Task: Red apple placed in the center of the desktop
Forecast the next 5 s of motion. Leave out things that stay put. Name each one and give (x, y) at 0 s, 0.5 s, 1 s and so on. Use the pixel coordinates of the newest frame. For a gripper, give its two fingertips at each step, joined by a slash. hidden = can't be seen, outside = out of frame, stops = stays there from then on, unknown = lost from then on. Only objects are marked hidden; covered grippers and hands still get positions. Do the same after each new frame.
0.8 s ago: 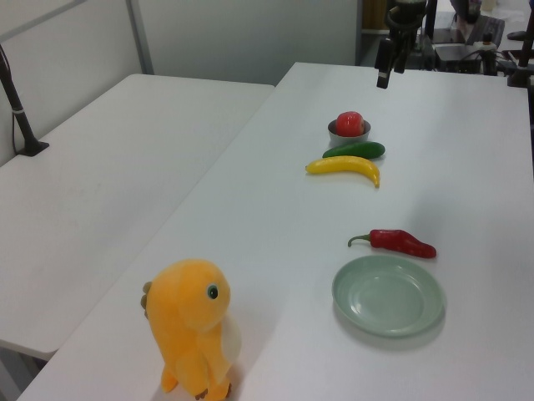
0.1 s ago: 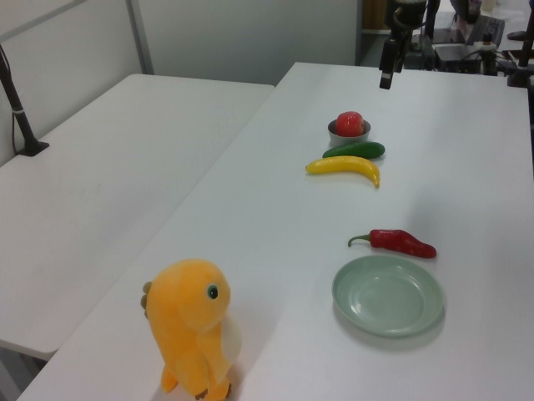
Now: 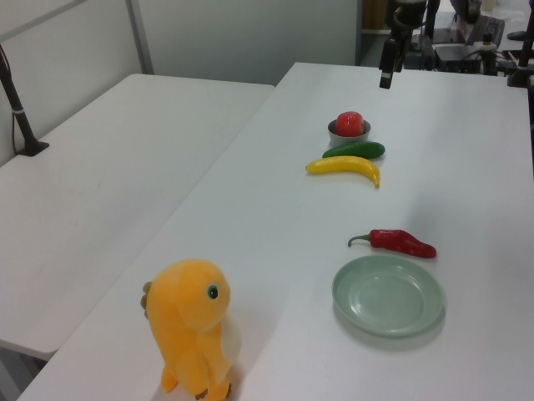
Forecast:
red apple: (350, 125) (350, 125) (350, 125) (350, 125) (350, 125) (350, 125) (351, 124) (349, 120) (345, 108) (355, 101) (371, 149)
gripper: (395, 71)/(384, 87) (379, 75)/(365, 90) (369, 78)/(353, 94) (365, 91)/(350, 108) (363, 105)/(348, 123) (361, 107)/(347, 125) (358, 113)/(347, 127) (357, 112)/(346, 126) (351, 91)/(340, 105) (361, 89)/(351, 103) (374, 132)/(368, 147)

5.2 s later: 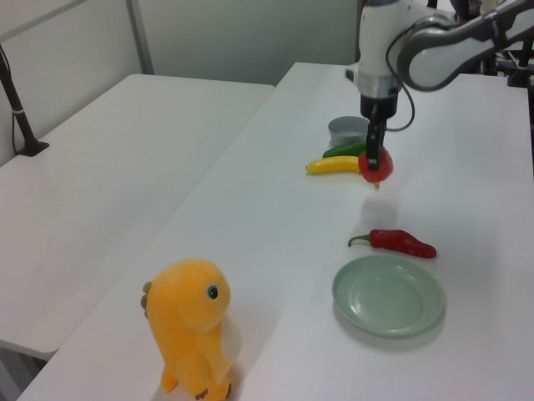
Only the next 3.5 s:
red apple: (375, 165) (380, 189) (401, 191) (388, 193) (394, 194) stops
gripper: (377, 150)/(372, 166) (381, 177)/(378, 194) (381, 176)/(379, 199) (376, 155)/(371, 176) (395, 76)/(384, 93) (410, 49)/(391, 57) (397, 67)/(381, 78) (393, 75)/(378, 87)

